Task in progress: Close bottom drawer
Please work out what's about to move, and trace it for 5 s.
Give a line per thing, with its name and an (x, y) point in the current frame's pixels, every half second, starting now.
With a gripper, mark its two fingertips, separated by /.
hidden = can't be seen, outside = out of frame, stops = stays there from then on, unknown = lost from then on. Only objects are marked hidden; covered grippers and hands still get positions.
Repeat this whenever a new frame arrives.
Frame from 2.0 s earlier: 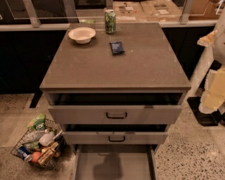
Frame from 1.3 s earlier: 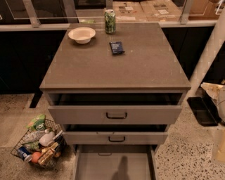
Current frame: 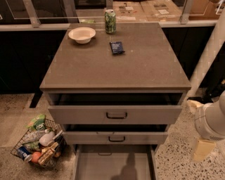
robot gripper with yellow fingers: (187, 102)/(194, 160) (183, 115)/(194, 173) (179, 129)/(193, 179) (176, 138)/(191, 179) (174, 140)/(189, 179) (172, 145)/(185, 179) (169, 152)/(182, 179) (165, 160)/(178, 179) (163, 163)/(176, 179) (160, 166)/(173, 179) (158, 169)/(171, 179)

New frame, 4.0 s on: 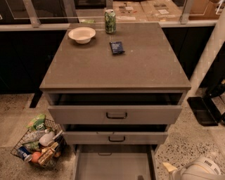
robot gripper with yellow fingers: (163, 163)/(176, 179) (160, 166)/(173, 179) (158, 169)/(171, 179) (154, 172)/(166, 179) outside outside outside outside outside outside outside

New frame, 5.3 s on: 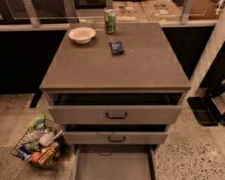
gray drawer with black handle: (115, 165) (115, 165) (115, 165) (115, 165) (115, 165) (115, 165) (115, 165) (115, 164) (115, 160) (115, 156) (115, 154)

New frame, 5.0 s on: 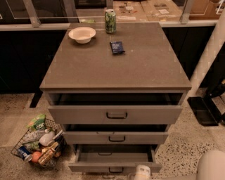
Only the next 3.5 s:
gray drawer with black handle: (115, 154) (115, 153) (115, 151) (115, 150) (115, 148) (115, 147) (115, 146) (115, 145)
robot gripper with yellow fingers: (129, 173)/(131, 179) (127, 169)/(129, 179) (127, 166)/(129, 179) (128, 163)/(130, 178) (129, 161)/(132, 176) (130, 158)/(133, 175) (131, 157)/(134, 174) (131, 156)/(134, 174)

